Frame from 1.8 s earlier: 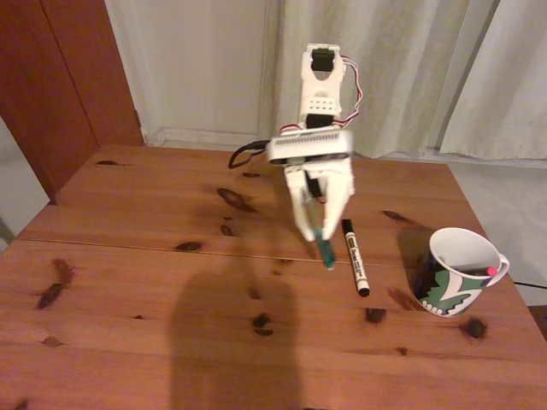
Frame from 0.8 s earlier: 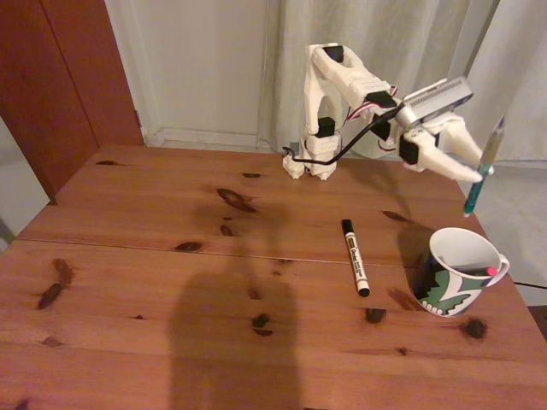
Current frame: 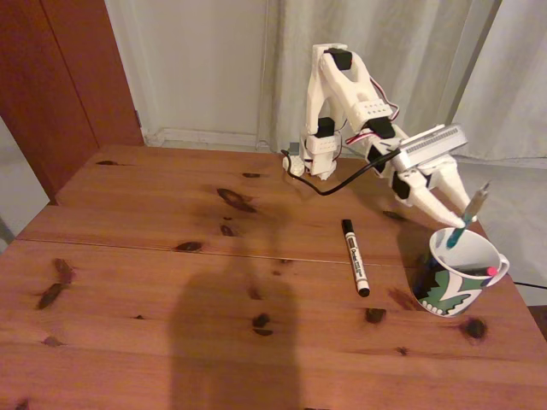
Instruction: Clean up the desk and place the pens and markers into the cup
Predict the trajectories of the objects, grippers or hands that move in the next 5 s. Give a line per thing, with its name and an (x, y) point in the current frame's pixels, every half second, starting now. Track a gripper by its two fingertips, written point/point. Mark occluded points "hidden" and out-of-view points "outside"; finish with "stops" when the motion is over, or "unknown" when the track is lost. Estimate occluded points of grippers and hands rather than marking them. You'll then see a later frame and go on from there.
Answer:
teal and clear pen: (468, 215) (460, 268) stops
black and white marker: (356, 258) (356, 258) (356, 258) (356, 258) (354, 258) (352, 259) (363, 253) (377, 233) (384, 189) (385, 195) (418, 216)
gripper: (471, 228)/(468, 229) (447, 245)/(435, 249) (404, 262)/(392, 265) (377, 266)/(366, 267) (361, 264)/(349, 266) (356, 258)/(346, 260) (362, 261)/(362, 261) (376, 256)/(375, 256) (396, 214)/(395, 214) (398, 239)/(397, 240) (435, 254)/(434, 254)

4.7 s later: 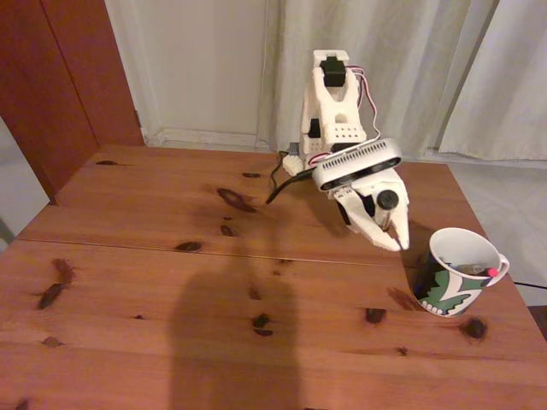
black and white marker: (384, 212) (441, 220) (475, 211) (496, 206) (504, 216) (507, 232) (469, 246) (452, 258) stops
gripper: (398, 251)/(398, 251) (453, 253)/(453, 253) (492, 242)/(492, 242) (501, 239)/(501, 239) (512, 245)/(512, 245) (518, 261)/(518, 261) (517, 264)/(507, 270) (483, 255)/(472, 260) (410, 244)/(402, 246) (361, 215)/(356, 216) (329, 218)/(325, 218)

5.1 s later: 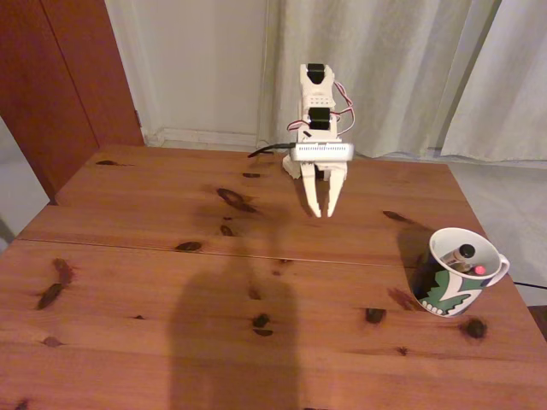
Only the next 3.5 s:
gripper: (323, 220)/(319, 220) (316, 213)/(313, 212) (315, 207)/(311, 206) (315, 207)/(310, 206) (314, 207)/(289, 205) stops

